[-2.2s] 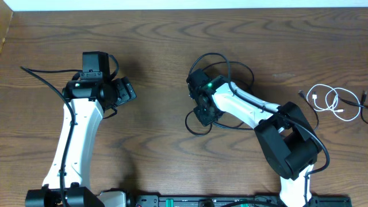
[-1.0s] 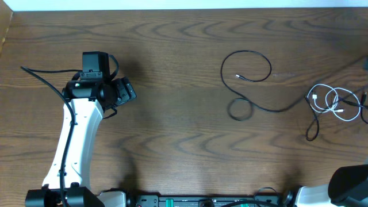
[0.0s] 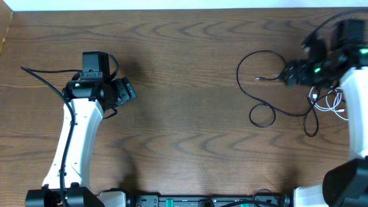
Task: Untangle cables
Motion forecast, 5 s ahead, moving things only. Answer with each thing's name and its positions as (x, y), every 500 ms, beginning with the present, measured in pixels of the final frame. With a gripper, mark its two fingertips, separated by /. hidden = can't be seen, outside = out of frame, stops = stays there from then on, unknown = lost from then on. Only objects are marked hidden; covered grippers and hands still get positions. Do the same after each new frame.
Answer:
long black cable: (284, 90) (286, 90) (286, 90) (286, 90) (286, 90) (286, 90) (286, 90) (289, 89) (307, 82) (343, 68) (347, 73)
short black cable: (327, 110) (327, 110) (326, 110) (325, 110) (325, 110) (325, 110) (325, 110) (325, 111) (327, 112) (335, 113) (337, 114)
robot's right gripper: (279, 78)/(303, 79) (260, 105)/(279, 102) (263, 108)/(274, 107) (278, 104)/(278, 104) (263, 105)/(280, 104) (260, 109)/(277, 103) (261, 113)/(276, 107) (274, 111)/(274, 111) (298, 93)/(298, 93) outside outside

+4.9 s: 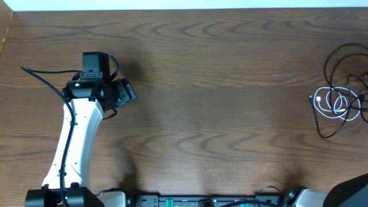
long black cable: (347, 74) (347, 71) (347, 71) (347, 71) (347, 71) (345, 72) (334, 73) (330, 74) stops
robot's left gripper: (105, 104)/(129, 93) (109, 95)/(135, 86) (120, 114)/(148, 110) (117, 125)/(146, 121) (120, 121)/(149, 117) (120, 118)/(149, 114) (120, 117)/(149, 113) (122, 101)/(151, 97) (118, 120)/(147, 114) (111, 125)/(141, 121) (111, 125)/(141, 121)
robot's right gripper: outside (324, 76)/(344, 84) (280, 94)/(308, 94) (290, 90)/(321, 93) (358, 70)/(358, 70) (358, 91)/(358, 91) (341, 111)/(341, 111) (325, 69)/(346, 74) (294, 103)/(326, 106) (299, 119)/(336, 122) (291, 137)/(326, 141)

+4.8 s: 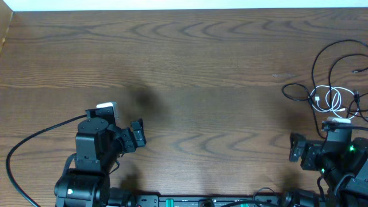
robot's left gripper: (111, 125)/(141, 121) (111, 125)/(141, 121) (111, 125)/(141, 121) (111, 125)/(141, 121) (111, 125)/(141, 121) (111, 125)/(141, 121) (111, 125)/(141, 121) (111, 125)/(141, 121) (111, 125)/(141, 121) (103, 128)/(133, 123) (99, 115)/(129, 112)
robot's right gripper: (293, 133)/(328, 137) (294, 129)/(331, 131) (294, 114)/(337, 109) (284, 110)/(324, 105) (273, 116)/(307, 110) (272, 118)/(305, 112) stops

